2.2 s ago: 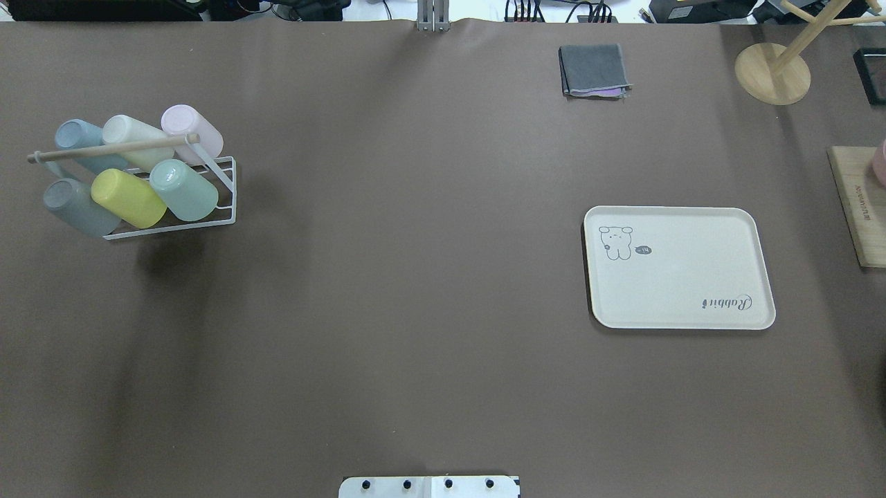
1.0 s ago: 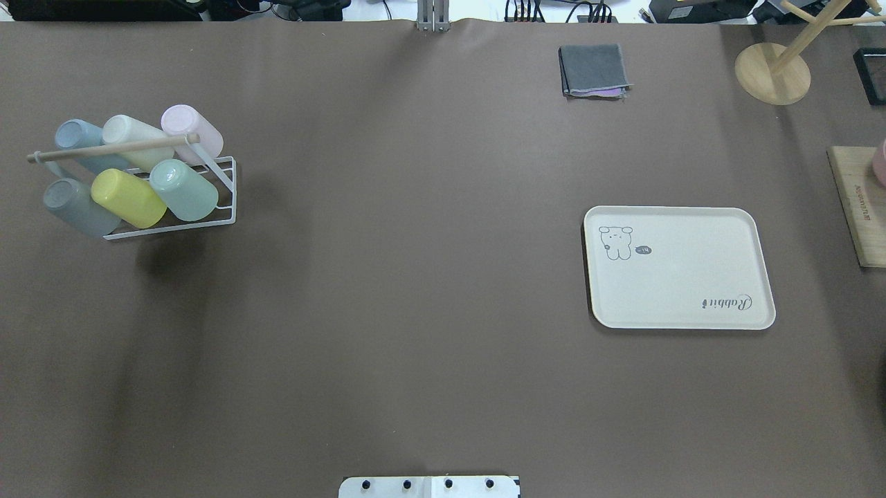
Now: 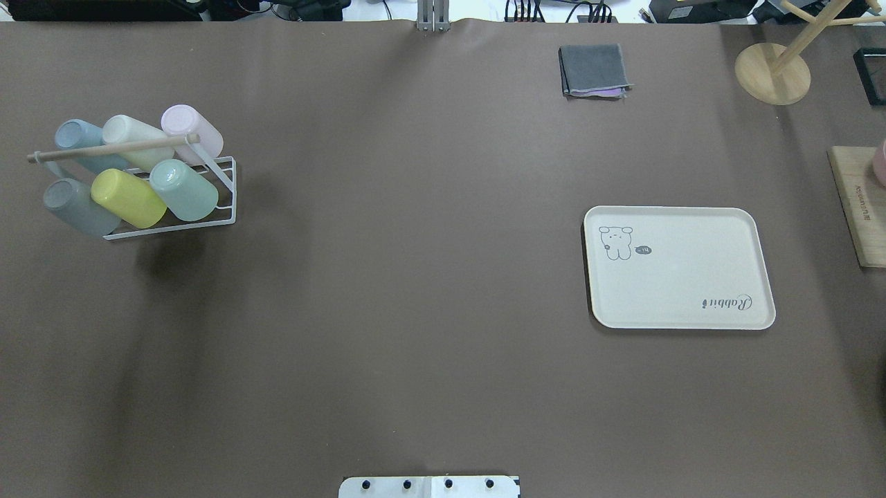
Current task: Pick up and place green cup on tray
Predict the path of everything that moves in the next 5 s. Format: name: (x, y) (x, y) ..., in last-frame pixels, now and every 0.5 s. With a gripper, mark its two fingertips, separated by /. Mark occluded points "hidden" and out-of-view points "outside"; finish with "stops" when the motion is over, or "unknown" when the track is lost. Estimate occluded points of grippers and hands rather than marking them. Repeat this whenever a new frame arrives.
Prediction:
robot's left gripper: outside outside outside outside (0, 191)/(47, 242) (80, 217)/(108, 277) (109, 193)/(120, 258) (128, 176)/(123, 237) (164, 163)/(149, 220) (184, 154)/(166, 208) (203, 163)/(176, 213)
robot's right gripper: outside outside outside outside (866, 197)/outside (805, 224)/(854, 226) (780, 241)/(827, 239) (770, 239)/(818, 236) (765, 234)/(813, 235) (761, 236)/(809, 238) (753, 244)/(800, 246)

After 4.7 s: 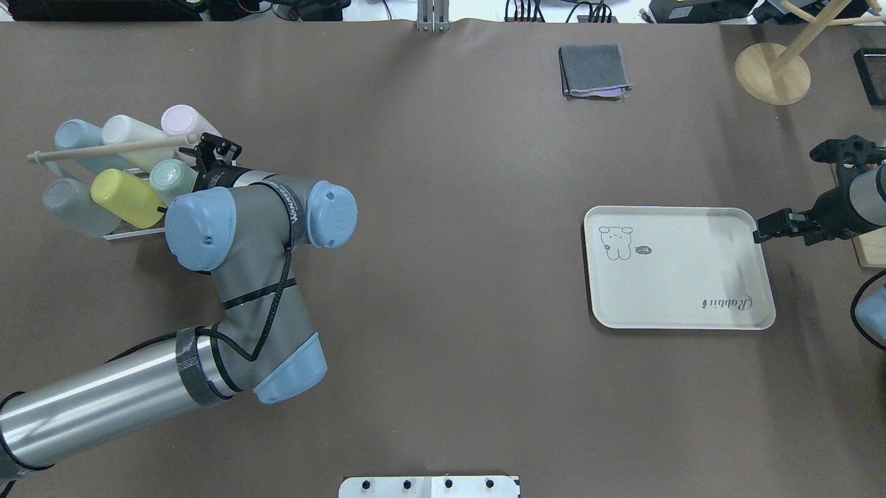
white rabbit tray: (678, 267) (678, 267) (678, 267) (676, 268) (673, 268) (669, 274) (671, 247) (639, 203) (589, 195) (538, 194) (483, 196)
robot's left gripper: (184, 154)/(164, 208) (209, 167)/(180, 215) (208, 173)/(176, 218) (202, 172)/(168, 214) (197, 168)/(163, 208) (193, 163)/(159, 201) (177, 155)/(143, 193) (176, 155)/(147, 187) (190, 154)/(160, 187) stops
robot's right gripper: (757, 238)/(804, 240) (751, 248)/(797, 250) (745, 260)/(785, 261) (749, 265)/(772, 265) (752, 265)/(759, 265) (750, 262)/(752, 262) (757, 232)/(759, 232) (730, 201)/(732, 201) (660, 193)/(662, 193) (606, 187)/(608, 187) (560, 193)/(562, 193)

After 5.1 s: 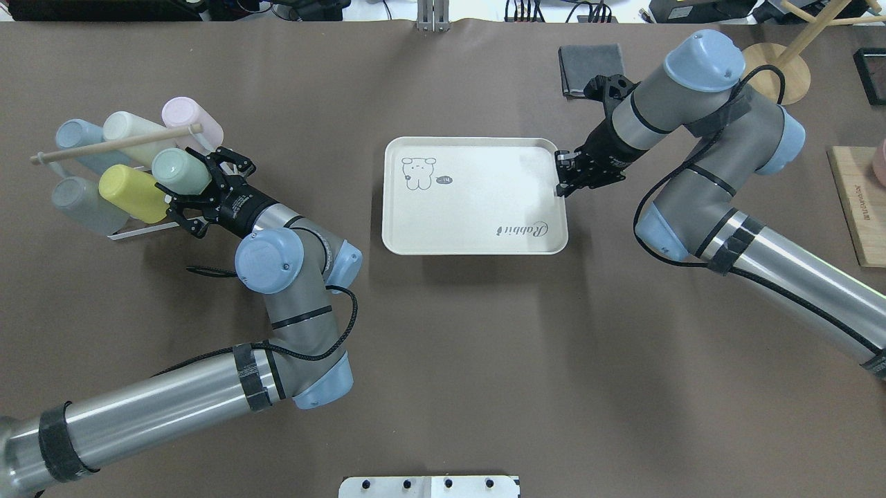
green cup: (186, 174) (179, 162) (170, 160) (180, 168) hidden (316, 169) (351, 161) (395, 151) (427, 150) (419, 169) (412, 176)
white rabbit tray: (475, 196) (446, 210) (435, 211) stops
robot's left gripper: (185, 151)/(158, 183) (182, 139)/(153, 173) (172, 131)/(143, 169) (174, 143)/(166, 190) (218, 157)/(240, 198) (295, 145)/(326, 176) (358, 126)/(391, 151) (402, 111)/(434, 135) (417, 142)/(453, 158) (406, 159)/(442, 171) (397, 169)/(434, 176)
robot's right gripper: (555, 196)/(557, 196) (533, 213)/(534, 213) (522, 212)/(523, 213) (516, 211)/(518, 211) (507, 204)/(534, 210) (559, 148)/(604, 156) (689, 123)/(743, 122) (861, 157)/outside outside outside outside

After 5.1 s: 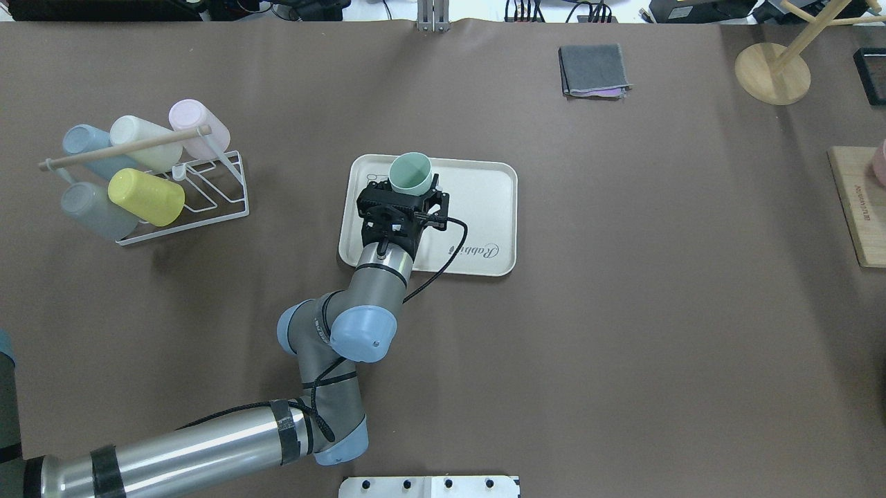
green cup: (411, 177) (425, 172) (423, 168) (422, 162) (421, 163) (421, 169) (423, 179) (424, 190) (427, 195) stops
robot's left gripper: (399, 168)/(436, 174) (412, 163)/(449, 169) (408, 158)/(443, 164) (407, 154)/(442, 160) (406, 156)/(442, 162) (407, 163)/(442, 169) (403, 172)/(450, 180) (407, 180)/(454, 192) (407, 190)/(453, 210) (417, 189)/(462, 213) (408, 197)/(451, 225)

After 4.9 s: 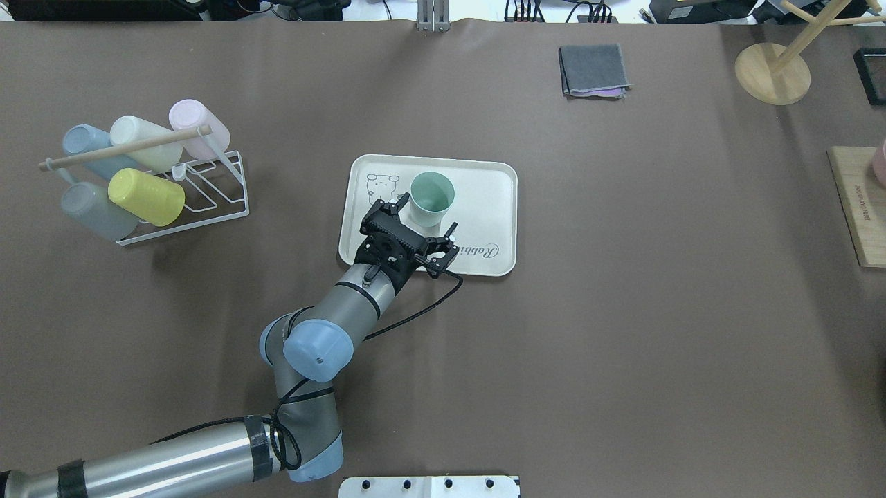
robot's left gripper: (410, 196)/(453, 223) (393, 194)/(435, 224) (384, 162)/(424, 195) (348, 130)/(392, 163) (202, 90)/(254, 113) (29, 76)/(87, 82) outside outside outside outside outside

